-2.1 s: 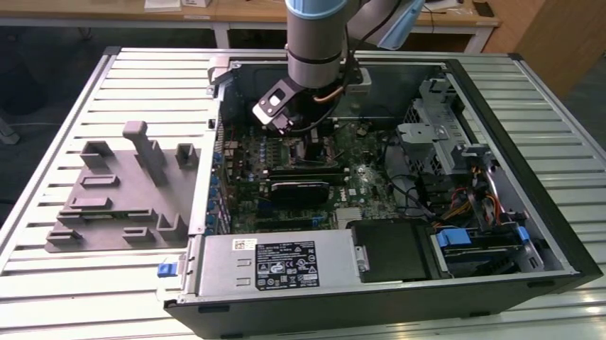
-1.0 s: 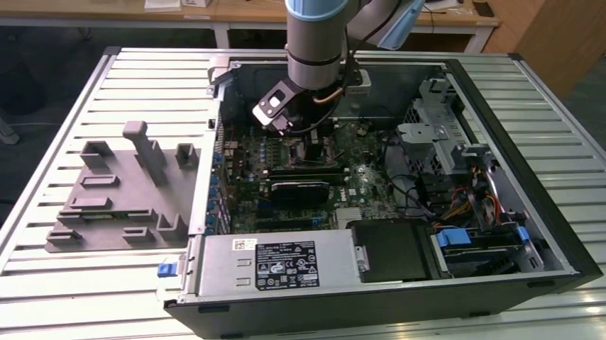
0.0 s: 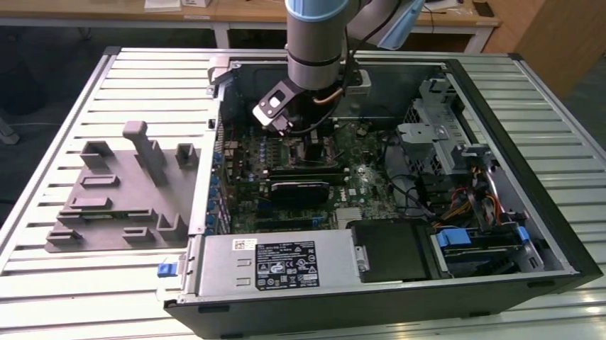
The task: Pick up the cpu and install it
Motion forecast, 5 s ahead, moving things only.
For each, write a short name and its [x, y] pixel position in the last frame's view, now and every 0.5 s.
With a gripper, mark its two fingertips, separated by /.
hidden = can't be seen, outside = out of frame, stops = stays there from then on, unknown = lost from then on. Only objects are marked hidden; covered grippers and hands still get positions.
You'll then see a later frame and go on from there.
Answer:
gripper: [309, 164]/[307, 145] [310, 162]/[307, 142] [310, 161]/[307, 142] [310, 161]/[307, 142] [309, 157]/[308, 148] stops

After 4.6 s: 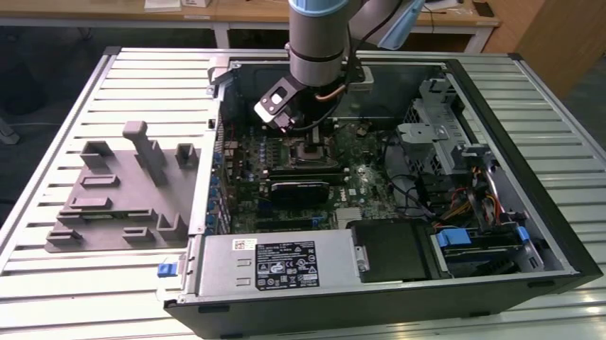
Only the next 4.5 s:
gripper: [310, 154]/[310, 153] [310, 151]/[310, 151] [311, 145]/[311, 145] [312, 139]/[312, 138] [312, 135]/[312, 134] [315, 135]/[315, 134] stops

